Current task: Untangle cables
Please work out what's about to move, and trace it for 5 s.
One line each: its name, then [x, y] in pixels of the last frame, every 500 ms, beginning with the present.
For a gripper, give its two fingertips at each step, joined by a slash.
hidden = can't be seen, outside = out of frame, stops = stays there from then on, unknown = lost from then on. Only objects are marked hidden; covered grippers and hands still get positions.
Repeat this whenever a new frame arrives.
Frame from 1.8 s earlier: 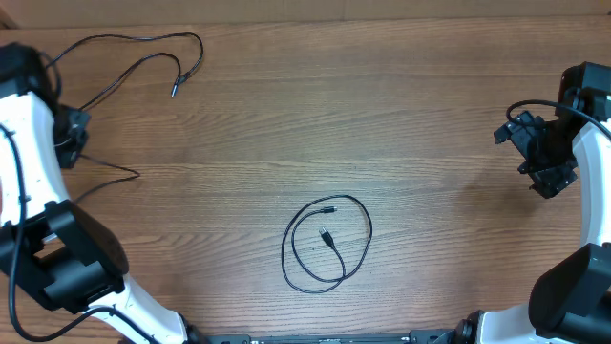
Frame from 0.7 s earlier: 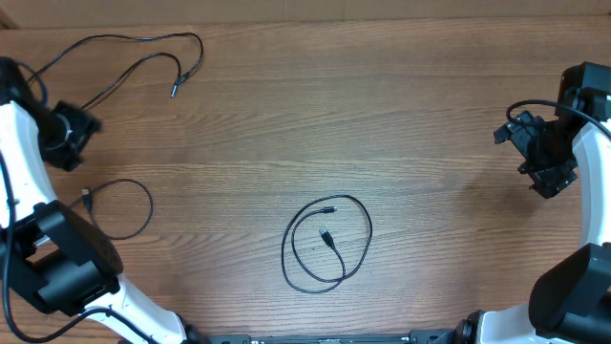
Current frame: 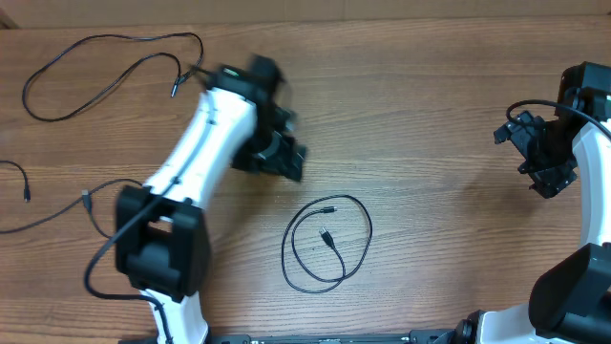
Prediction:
short black USB cable: [326, 245] [326, 245] [327, 242] [309, 210] [281, 190] [251, 174] [222, 158] [212, 152] [206, 149] [204, 148] [211, 150]
robot's left gripper: [262, 176]/[302, 184] [290, 219]/[317, 233] [299, 216]/[302, 217] [274, 201]/[274, 201] [212, 87]/[212, 87] [172, 119]/[172, 119] [163, 146]/[163, 146] [116, 136]/[116, 136] [162, 130]/[163, 130] [207, 131]/[207, 131] [244, 138]/[245, 138]

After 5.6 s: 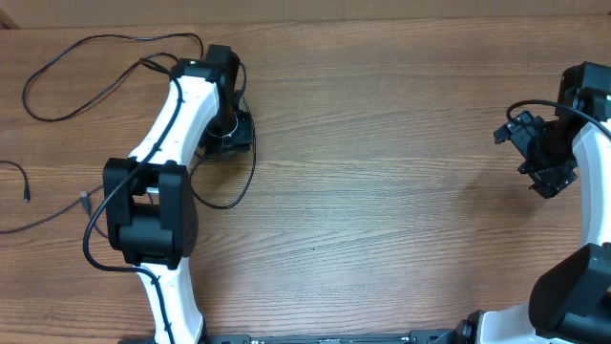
short black USB cable: [221, 154] [220, 155] [219, 156] [215, 156] [208, 155] [206, 153] [204, 150] stops
robot's left gripper: [227, 153]/[246, 151] [230, 128]/[263, 127] [240, 144]/[263, 146] [235, 143]/[250, 145] [239, 151]/[239, 151] [232, 152]/[232, 152] [218, 127]/[242, 133] [195, 100]/[250, 103] [170, 174]/[233, 176] [166, 202]/[230, 206] [178, 207]/[235, 218]

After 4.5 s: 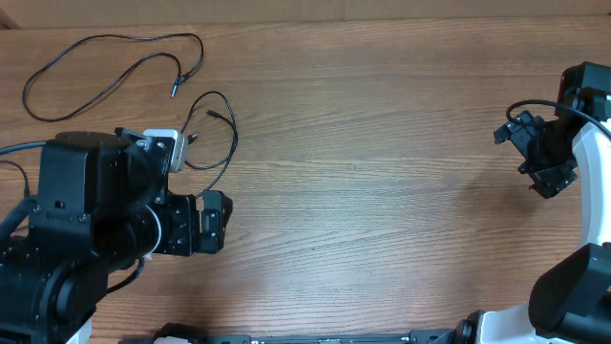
robot's left gripper: [166, 202]/[230, 206] [178, 207]/[235, 218] [162, 242]/[219, 251] [163, 209]/[220, 220] [162, 194]/[217, 198] [153, 202]/[203, 195] [147, 207]/[197, 197] stops

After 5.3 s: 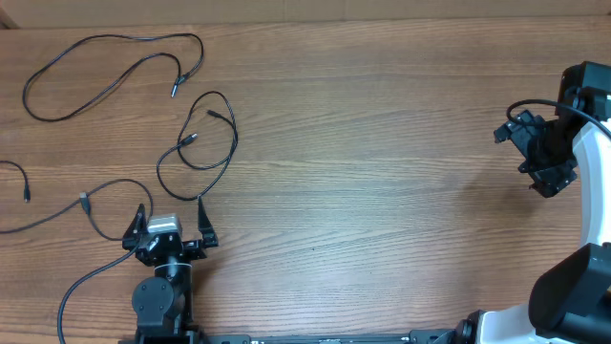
robot's right gripper: [500, 145]/[534, 184] [500, 145]/[534, 184] [500, 145]/[534, 184] [501, 143]/[535, 183] [505, 131]/[542, 173] [458, 131]/[503, 164] [479, 128]/[532, 156] [515, 143]/[581, 162] [453, 179]/[511, 172] [436, 193]/[488, 181] [427, 200]/[479, 185]

